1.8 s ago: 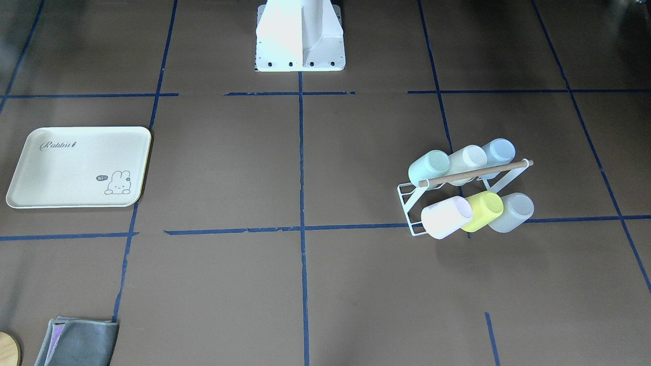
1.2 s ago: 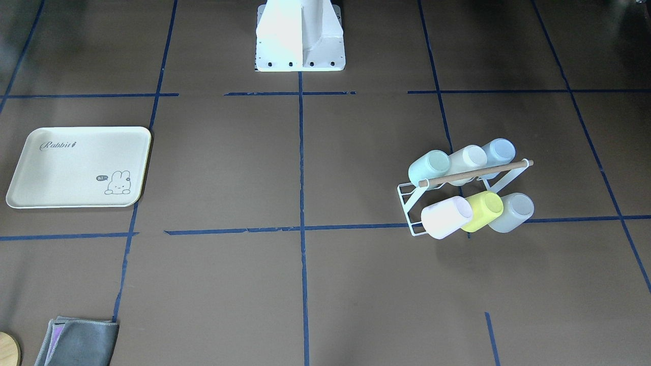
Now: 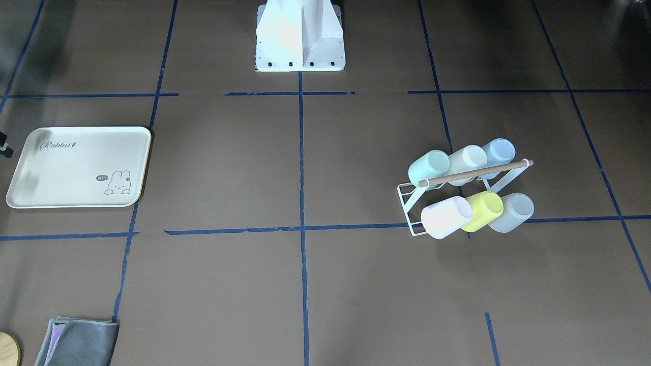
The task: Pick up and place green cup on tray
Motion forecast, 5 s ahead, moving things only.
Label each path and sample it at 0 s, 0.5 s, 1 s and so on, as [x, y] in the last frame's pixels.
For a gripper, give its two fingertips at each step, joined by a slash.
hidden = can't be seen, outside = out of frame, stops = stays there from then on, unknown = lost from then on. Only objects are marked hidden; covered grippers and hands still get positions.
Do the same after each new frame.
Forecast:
white rabbit tray: [80, 167] [80, 167] [82, 166] [88, 165] [94, 164] [117, 165] [158, 167] [218, 163] [277, 160] [299, 159] [301, 160]
robot's right gripper: [13, 156]/outside [28, 158]/[2, 162] [34, 162]/[12, 165] [31, 165]/[24, 166] [32, 164]/[31, 165] [48, 162]/[46, 163] [102, 166]/[100, 166] [192, 161]/[191, 162] [235, 155]/[233, 156] [244, 152]/[242, 152] [250, 151]/[238, 153]

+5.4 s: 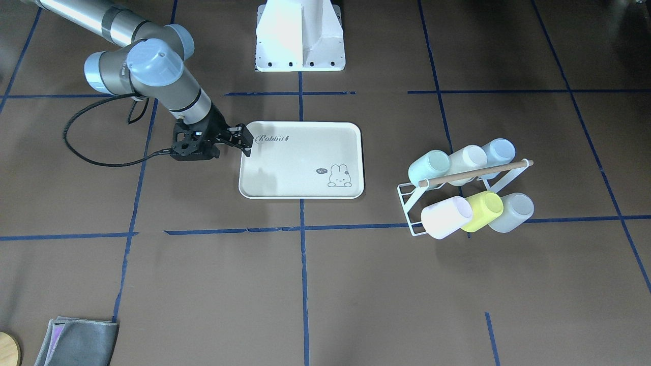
robot's left gripper: outside outside outside outside outside outside outside outside outside/[615, 153] [572, 189]/[529, 155] [520, 176]/[493, 145]
robot's right gripper: [246, 155]/[215, 157] [185, 174]/[146, 176] [63, 163]/[16, 171] outside outside stops

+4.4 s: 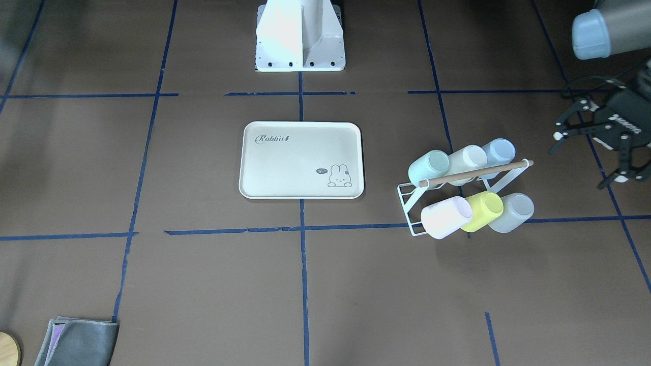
robot's left gripper: [580, 189]/[536, 155] [523, 179]/[493, 147] [498, 154]/[493, 130] [475, 149]/[494, 127] [448, 150]/[474, 130] [430, 156]/[457, 137] [424, 165]/[450, 145] [425, 170]/[450, 150] [425, 175]/[447, 154] [420, 185]/[442, 165] [418, 186]/[440, 167]

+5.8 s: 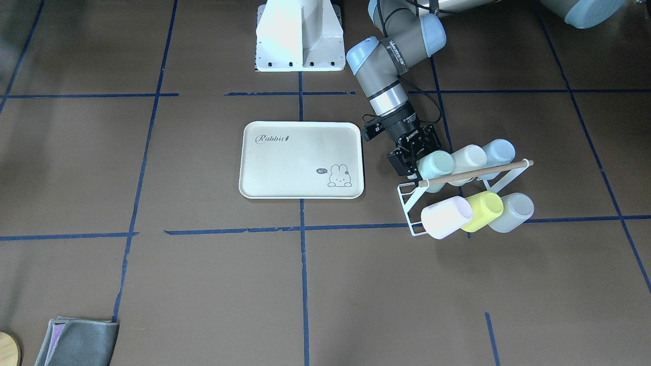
mint green cup: [433, 170] [442, 149] [451, 129] [450, 111] [416, 104] [382, 97] [350, 97] [332, 132] [319, 152] [312, 156] [309, 157]
robot's left gripper: [423, 186]/[440, 171] [429, 178]/[446, 164] [441, 154]/[458, 142] [442, 127]/[454, 118] [428, 108]/[419, 101] [397, 95]/[372, 86] [356, 113]/[325, 97] [341, 151]/[314, 133] [323, 165]/[298, 150] [320, 170]/[295, 155] [319, 169]/[294, 154]

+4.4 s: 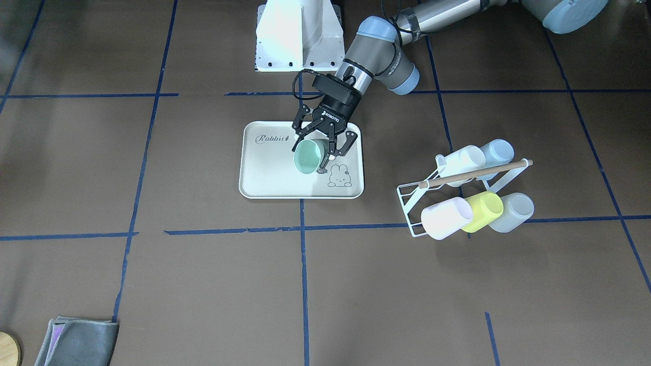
mint green cup: [312, 156] [309, 156] [306, 157] [304, 160] [303, 163] stops
robot's left gripper: [320, 169]/[295, 154] [319, 170]/[295, 155] [316, 167]/[292, 152] [318, 167]/[291, 151] [316, 164]/[289, 147] [312, 142]/[283, 121] [332, 146]/[306, 125] [395, 129]/[370, 110] [484, 141]/[456, 119] [596, 179]/[550, 151] outside/[640, 140]

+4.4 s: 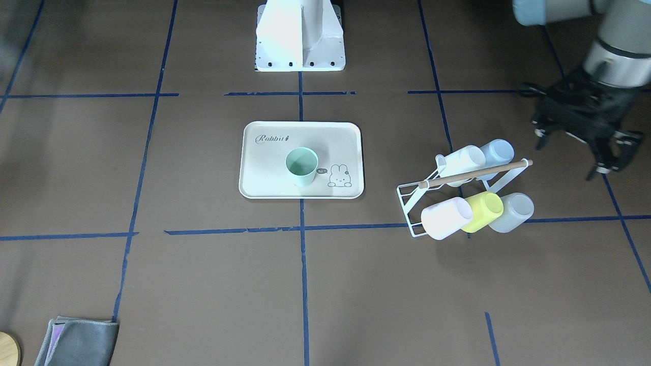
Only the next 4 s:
robot's left gripper: [581, 177]/[537, 149] outside/[634, 143] outside/[649, 121] outside outside stops

